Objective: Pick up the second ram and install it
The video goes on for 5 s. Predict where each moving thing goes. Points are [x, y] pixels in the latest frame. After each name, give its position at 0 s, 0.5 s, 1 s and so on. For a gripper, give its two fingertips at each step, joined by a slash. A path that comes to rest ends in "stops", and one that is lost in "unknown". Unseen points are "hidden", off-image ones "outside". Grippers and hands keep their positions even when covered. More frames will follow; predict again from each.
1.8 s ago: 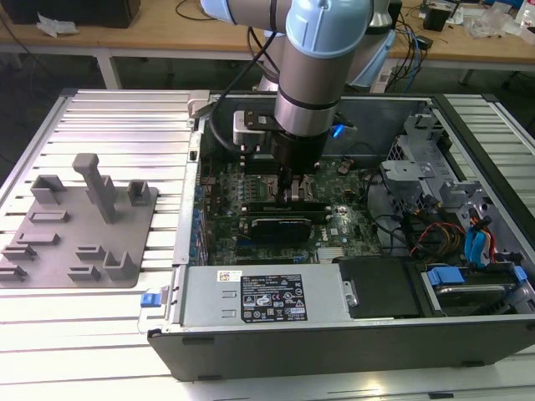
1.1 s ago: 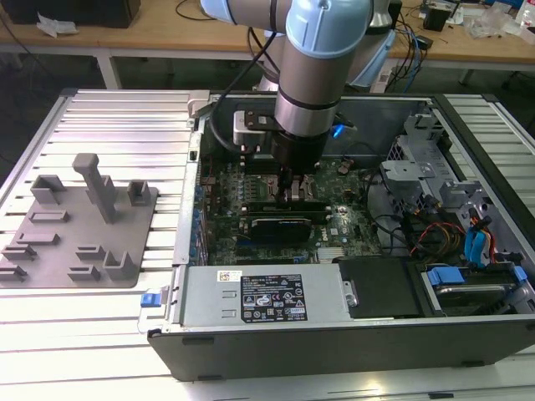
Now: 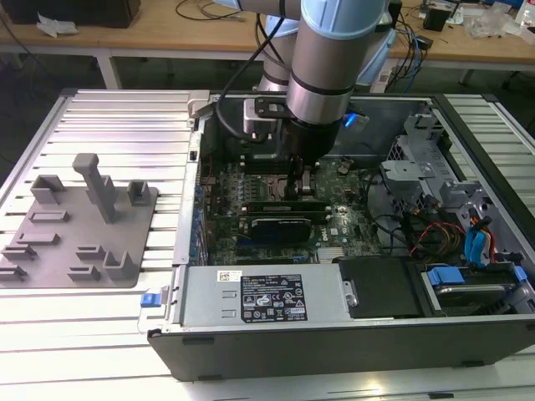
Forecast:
gripper: [287, 206]/[288, 209] [289, 207]/[289, 207] [289, 207]/[289, 207] [289, 207]/[289, 207] [289, 207]/[289, 207] [299, 207]/[299, 207] [315, 207]/[315, 207] [320, 207]/[320, 207] [319, 211]/[319, 211] stops

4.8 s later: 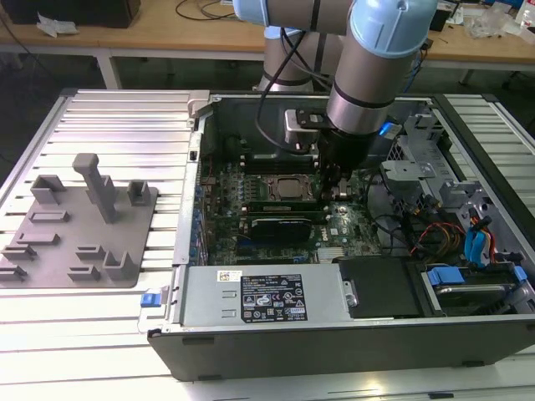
gripper: [319, 212]/[319, 212] [319, 208]/[319, 208] [319, 205]/[319, 205] [301, 206]/[301, 206] [284, 206]/[284, 206] [275, 207]/[275, 207] [269, 208]/[269, 208] [268, 210]/[268, 210] stops

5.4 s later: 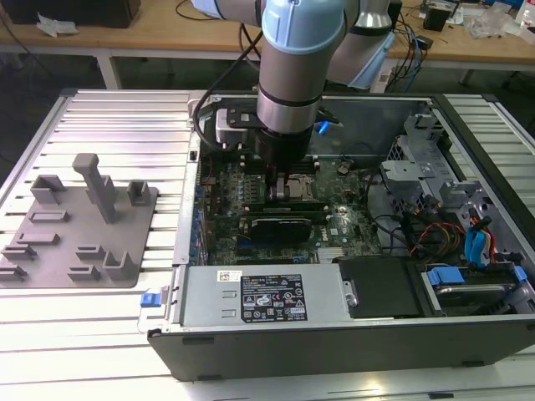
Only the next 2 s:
gripper: [268, 213]/[268, 213] [268, 207]/[268, 207] [277, 206]/[277, 206] [289, 206]/[289, 206] [291, 206]/[291, 206]

